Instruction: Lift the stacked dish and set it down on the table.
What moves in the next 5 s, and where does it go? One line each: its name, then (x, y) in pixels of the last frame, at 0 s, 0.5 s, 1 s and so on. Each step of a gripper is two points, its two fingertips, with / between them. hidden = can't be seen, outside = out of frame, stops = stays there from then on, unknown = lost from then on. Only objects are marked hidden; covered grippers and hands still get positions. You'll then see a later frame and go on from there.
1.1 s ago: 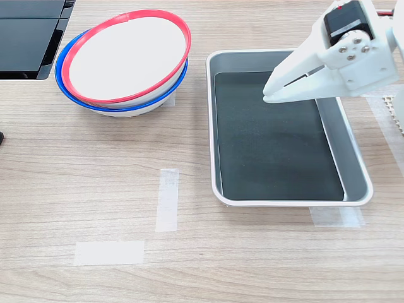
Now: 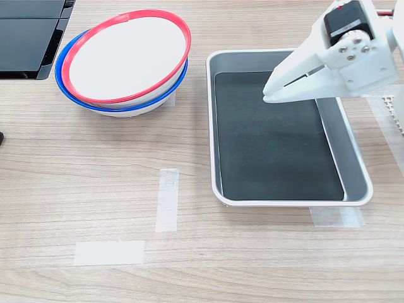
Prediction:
white dish with red rim: (126, 59) (126, 59) (126, 59) (126, 59) (123, 57) (120, 53) (115, 50) (97, 76) (71, 123) (80, 177) (89, 179)
white robot gripper: (263, 93)/(264, 100) (263, 98)/(264, 104) (249, 47)/(252, 55) (202, 39)/(218, 51) (167, 37)/(188, 53) (160, 41)/(174, 61) (159, 39)/(166, 59) (151, 61)/(155, 80) (138, 101)/(143, 121) (149, 142)/(154, 160) (151, 148)/(157, 164)

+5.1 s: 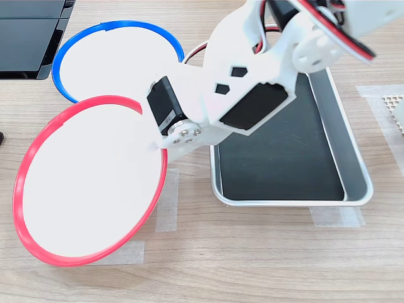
white dish with red rim: (90, 180) (103, 181) (106, 181) (106, 181) (96, 188) (97, 192) (100, 195) stops
white robot gripper: (151, 149)/(158, 164) (171, 154)/(180, 167) (181, 159)/(198, 160) (174, 150)/(193, 150) (172, 157)/(184, 158) (186, 146)/(197, 148) (204, 130)/(215, 132) (234, 89)/(235, 96) (255, 89)/(256, 95) (263, 93)/(264, 100) (263, 92)/(264, 99)

